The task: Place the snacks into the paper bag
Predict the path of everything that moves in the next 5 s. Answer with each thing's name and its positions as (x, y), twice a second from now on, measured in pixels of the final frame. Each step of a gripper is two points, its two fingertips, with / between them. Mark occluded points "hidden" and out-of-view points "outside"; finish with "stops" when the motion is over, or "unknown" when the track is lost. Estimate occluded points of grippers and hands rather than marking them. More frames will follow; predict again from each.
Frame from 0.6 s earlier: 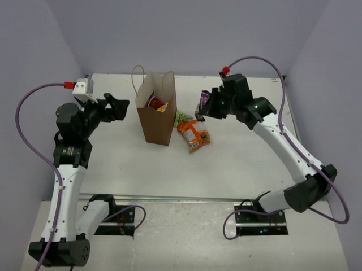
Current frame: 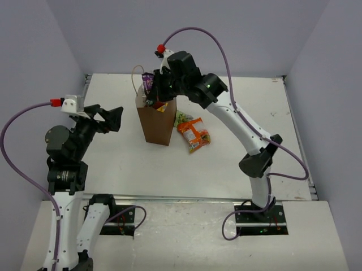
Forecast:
purple snack packet: (149, 89) (149, 95) (149, 102) (149, 102) (149, 102) (149, 102) hidden hidden (147, 101) stops
orange snack bag: (194, 134) (194, 134) (194, 134) (194, 133) (192, 131) (183, 134) (157, 103) (156, 99) (162, 99) (162, 95) (162, 95)
green snack packet: (183, 119) (183, 119) (183, 119) (183, 117) (185, 113) (189, 106) (189, 106) (189, 106) (189, 106) hidden hidden
robot's left gripper: (99, 104)/(121, 107) (106, 105)/(126, 106) (116, 71)/(136, 77) (178, 79)/(198, 92) (138, 99)/(161, 109) (113, 116)/(137, 121) (98, 120)/(123, 120) (101, 120)/(126, 120) (123, 110)/(147, 114) (199, 88)/(219, 104) (199, 94)/(212, 108)
robot's right gripper: (149, 96)/(149, 96) (144, 95)/(159, 92) (194, 131)/(209, 128) (202, 140)/(219, 143) (196, 132)/(197, 132) (190, 139)/(191, 139) (162, 108)/(162, 107) (154, 92)/(164, 90) (165, 80)/(187, 75) (221, 113)/(241, 116) (235, 127)/(252, 134)

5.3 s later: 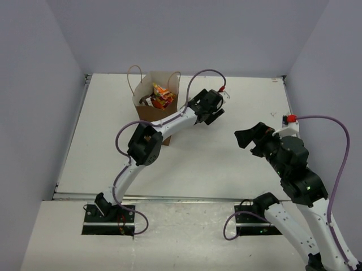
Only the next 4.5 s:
green snack packet: hidden hidden hidden (199, 105) hidden (171, 80) (158, 81) (160, 91) (163, 100) (165, 106)
robot's left gripper: (195, 103)/(207, 116) (190, 100)/(201, 112) (194, 106)/(194, 106) (221, 92)/(221, 92) (214, 86)/(214, 86) (167, 66)/(167, 66) (160, 70)/(160, 70) (146, 66)/(166, 72) (114, 100)/(136, 104) unknown
robot's right gripper: (236, 131)/(253, 138) (235, 133)/(251, 139) (233, 134)/(249, 139) (243, 134)/(259, 140) (249, 136)/(263, 142) (241, 136)/(256, 142) (241, 136)/(255, 142) (237, 138)/(252, 142) (234, 137)/(250, 139) unknown

